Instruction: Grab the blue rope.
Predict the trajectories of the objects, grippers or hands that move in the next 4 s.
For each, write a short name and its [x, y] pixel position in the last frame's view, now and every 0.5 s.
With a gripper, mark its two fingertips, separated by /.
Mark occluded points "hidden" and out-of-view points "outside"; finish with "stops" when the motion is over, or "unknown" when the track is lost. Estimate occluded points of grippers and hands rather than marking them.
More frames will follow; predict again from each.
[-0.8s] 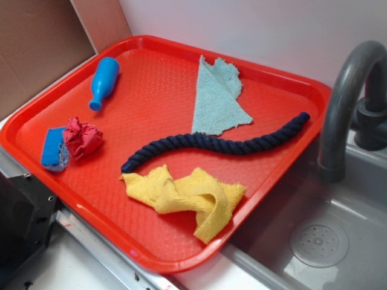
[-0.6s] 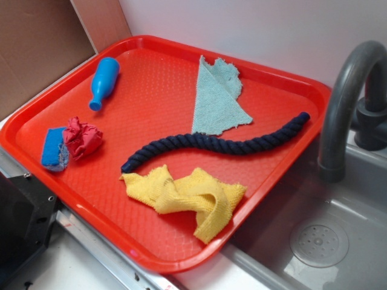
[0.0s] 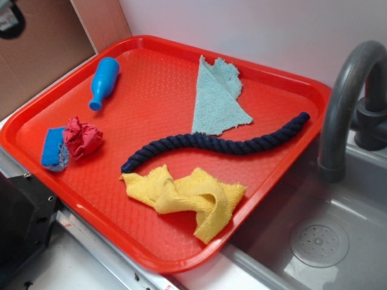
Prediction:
dark blue rope: [216, 144] [216, 144] [216, 144] [216, 144] [216, 144] [219, 143] [221, 141] [190, 113] [120, 25]
robot's right gripper: outside/[17, 16] [118, 26]/[111, 53] [199, 69]/[186, 105] [227, 108]/[213, 143] [237, 134]/[220, 170] [242, 141]/[229, 171] [243, 149]/[236, 164] [210, 126]/[207, 140] [128, 21]/[134, 30]

